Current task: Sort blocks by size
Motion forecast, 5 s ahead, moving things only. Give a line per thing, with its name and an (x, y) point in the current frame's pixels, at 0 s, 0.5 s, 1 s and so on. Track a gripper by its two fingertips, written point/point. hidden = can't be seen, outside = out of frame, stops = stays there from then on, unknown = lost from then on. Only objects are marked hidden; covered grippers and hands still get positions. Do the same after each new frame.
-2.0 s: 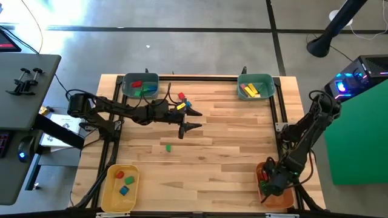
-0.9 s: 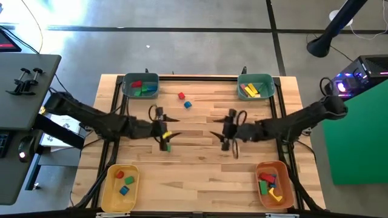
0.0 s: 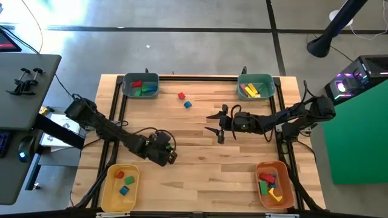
small green block: (168, 148) hidden hidden hidden hidden hidden hidden hidden (131, 183) stops
robot's left gripper: (169, 145)/(174, 149) (160, 141)/(166, 145) (161, 143)/(167, 145) (165, 143)/(168, 144) (159, 157)/(160, 159) (132, 186)/(133, 187) (126, 186)/(129, 187) (119, 179)/(127, 183) (156, 129)/(162, 136) (164, 104)/(171, 108) (185, 93)/(190, 99)

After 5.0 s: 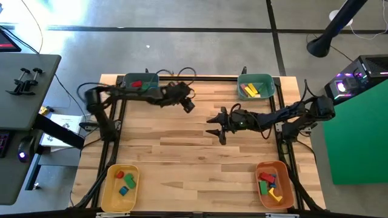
robot's left gripper: (185, 93)/(190, 99) (187, 99)/(192, 104) (184, 100)/(190, 107) (188, 109)/(190, 111) (171, 139)/(171, 143) (129, 184)/(132, 187) (114, 180)/(122, 186) (152, 148)/(159, 157) (170, 106)/(177, 114) (178, 94)/(184, 100) (178, 95)/(184, 100)

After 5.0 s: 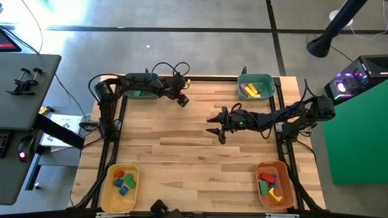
small red cube: (181, 96) (181, 96) (184, 121) hidden hidden hidden (125, 183) stops
robot's left gripper: (178, 95)/(184, 100) (179, 98)/(183, 101) (184, 118)/(186, 123) (144, 172)/(147, 177) (119, 182)/(126, 185) (125, 171)/(134, 177) (162, 136)/(163, 144) (166, 110)/(166, 113) (160, 100)/(160, 100) (157, 113)/(157, 113) (156, 117)/(156, 117)
robot's right gripper: (206, 130)/(207, 122) (206, 130)/(207, 122) (206, 130)/(208, 122) (206, 130)/(207, 122) (205, 128)/(205, 119) (206, 129)/(206, 120) (227, 125)/(227, 119) (241, 126)/(241, 125) (245, 122)/(245, 122) stops

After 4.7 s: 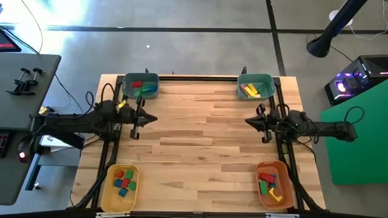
robot's left gripper: (158, 118)/(158, 118) (152, 116)/(152, 116) (150, 122)/(150, 122) (153, 124)/(153, 124) (152, 126)/(152, 126) (152, 131)/(152, 131) stops
robot's right gripper: (245, 121)/(245, 121) (246, 125)/(246, 125) (244, 126)/(244, 126) (241, 130)/(241, 130) (245, 130)/(245, 130) stops

